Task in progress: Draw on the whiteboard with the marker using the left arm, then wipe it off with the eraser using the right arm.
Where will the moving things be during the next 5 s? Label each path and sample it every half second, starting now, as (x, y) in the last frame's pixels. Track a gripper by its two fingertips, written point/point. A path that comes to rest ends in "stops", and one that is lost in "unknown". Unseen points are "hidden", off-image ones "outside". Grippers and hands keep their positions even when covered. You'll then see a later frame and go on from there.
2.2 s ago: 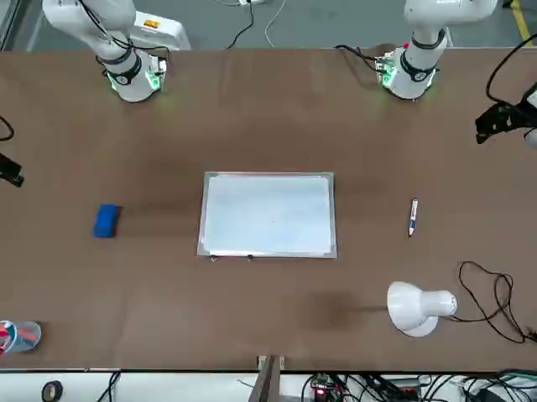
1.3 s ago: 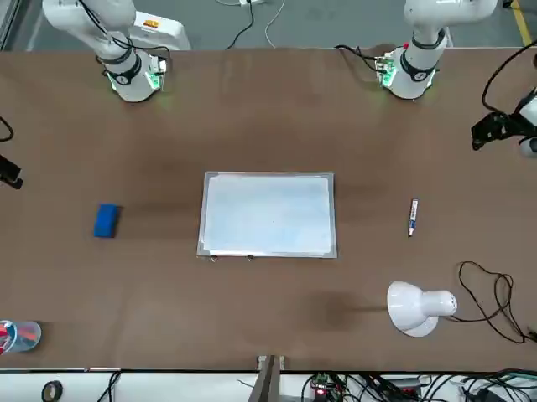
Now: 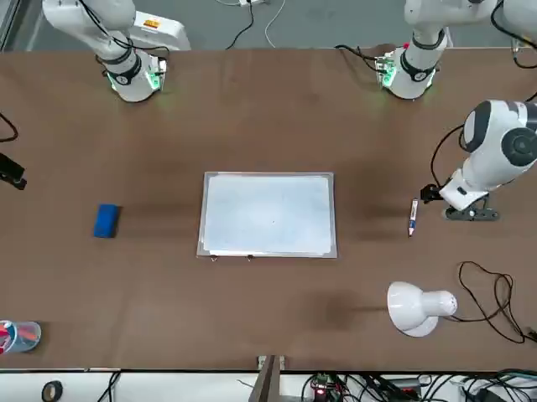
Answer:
white and blue marker: (413, 217) (413, 217) (413, 217) (413, 217) (413, 217) (413, 217) (413, 217) (412, 217) (409, 218) (388, 215) (354, 208)
right gripper: (422, 195)/(425, 203) (417, 199)/(423, 205) (412, 202)/(421, 207) (408, 206)/(419, 209) (408, 208)/(418, 211) (407, 209)/(418, 212) (407, 211)/(417, 214) (408, 212)/(415, 214) (406, 213)/(412, 215) (384, 209)/(390, 212) (350, 200)/(356, 206)

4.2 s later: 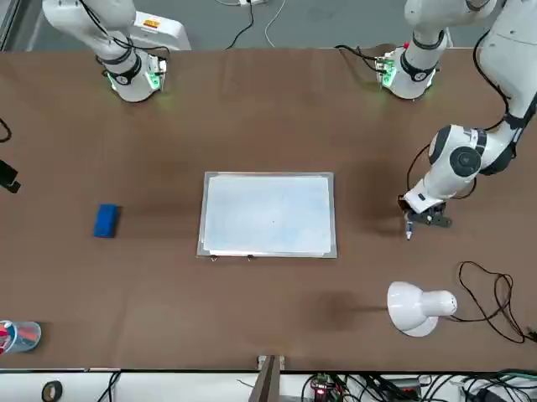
white and blue marker: (408, 219) (374, 212) (341, 205) (304, 199) (268, 197) (250, 197) (243, 199) (241, 199) (241, 200) (244, 202) (246, 204)
right gripper: (404, 214)/(411, 215) (371, 206)/(377, 209) (337, 197)/(342, 204) (300, 191)/(305, 199) (264, 190)/(269, 199) (245, 192)/(250, 199) (238, 193)/(243, 199) (236, 194)/(241, 199) (236, 195)/(241, 201) (239, 198)/(244, 204) (241, 200)/(246, 206)

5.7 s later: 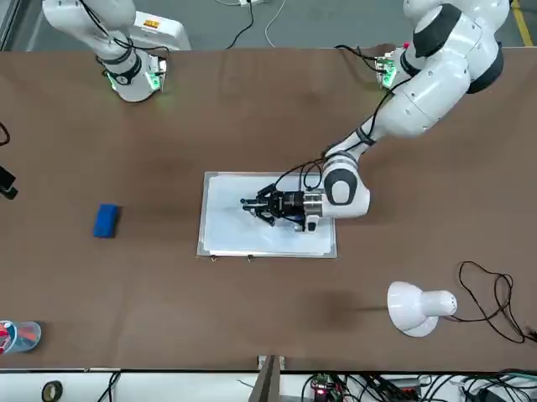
white and blue marker: (249, 209) (252, 206) (255, 205) (258, 206) (261, 207) (283, 206) (318, 205) (357, 204) (390, 208) (414, 215) (428, 220)
left gripper: (17, 192)/(12, 199) (17, 192)/(12, 199) (18, 192)/(13, 199) (18, 192)/(14, 199) (19, 192)/(15, 199) (22, 191)/(18, 198) (28, 197)/(25, 205) (36, 216)/(34, 224) (55, 232)/(53, 241) (80, 236)/(77, 246) (102, 224)/(99, 235)
right gripper: (244, 204)/(249, 210) (247, 201)/(252, 207) (250, 201)/(255, 207) (253, 202)/(258, 207) (256, 202)/(261, 208) (278, 202)/(283, 208) (314, 202)/(320, 207) (353, 202)/(359, 205) (386, 205)/(393, 207) (410, 210)/(416, 212) (425, 215)/(431, 216)

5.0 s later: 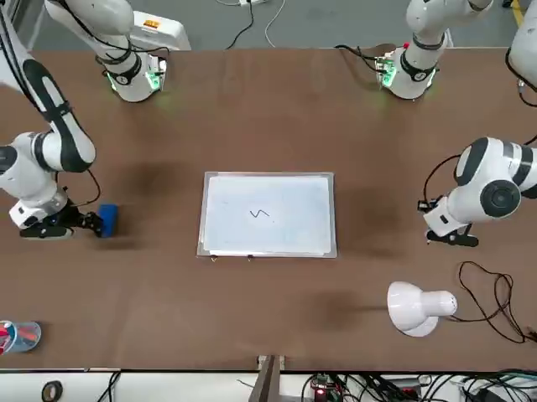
white and blue marker: (428, 220) (424, 220) (418, 217) (414, 216) (422, 219) (438, 226) (434, 231) stops
left gripper: (102, 224)/(99, 235) (107, 217)/(103, 228) (110, 215)/(100, 223) (113, 215)/(95, 219) (114, 215)/(95, 218) (115, 216)/(95, 218) (117, 218)/(95, 218) (117, 219)/(95, 218) (115, 219)/(96, 218) stops
right gripper: (425, 215)/(431, 216) (420, 215)/(427, 215) (414, 212)/(421, 213) (410, 211)/(417, 212) (415, 213)/(423, 215) (421, 216)/(434, 218) (419, 215)/(432, 218) (420, 217)/(433, 219) (428, 214)/(436, 218) (439, 190)/(443, 197) (453, 165)/(456, 172)

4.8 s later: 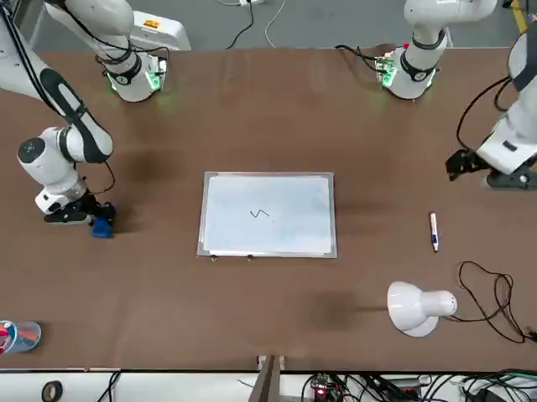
blue eraser: (104, 221) (103, 221) (121, 225) (138, 229) (181, 222) (216, 215) (233, 210) (239, 209) (256, 209) (266, 212) (277, 215)
left gripper: (113, 221)/(94, 219) (112, 221)/(93, 219) (130, 225)/(111, 222) (148, 229)/(129, 226) (190, 223)/(172, 218) (225, 216)/(208, 211) (242, 211)/(225, 206) (248, 211)/(231, 206) (264, 210)/(248, 205) (275, 213)/(258, 208) (285, 217)/(268, 211)
right gripper: (449, 173)/(452, 180) (459, 153)/(462, 161) (461, 147)/(464, 154) (463, 140)/(466, 147) stops

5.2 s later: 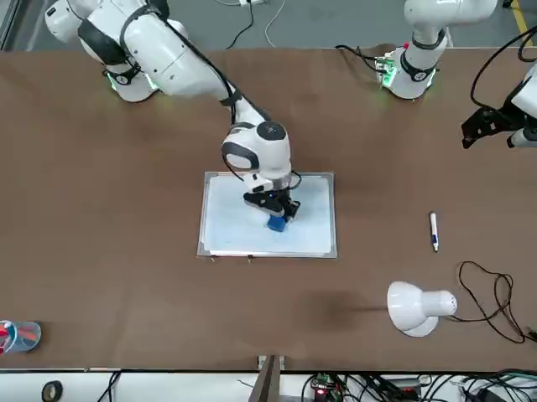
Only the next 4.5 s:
blue eraser: (281, 216) (283, 216) (271, 217) (244, 215) (208, 214) (168, 221) (126, 225) (87, 217) (66, 218) (69, 224)
left gripper: (289, 218)/(273, 212) (291, 218)/(275, 212) (279, 219)/(262, 213) (253, 218)/(236, 212) (217, 216)/(199, 211) (178, 223)/(158, 219) (137, 226)/(116, 223) (98, 218)/(77, 217) (77, 218)/(56, 217) (80, 223)/(58, 222)

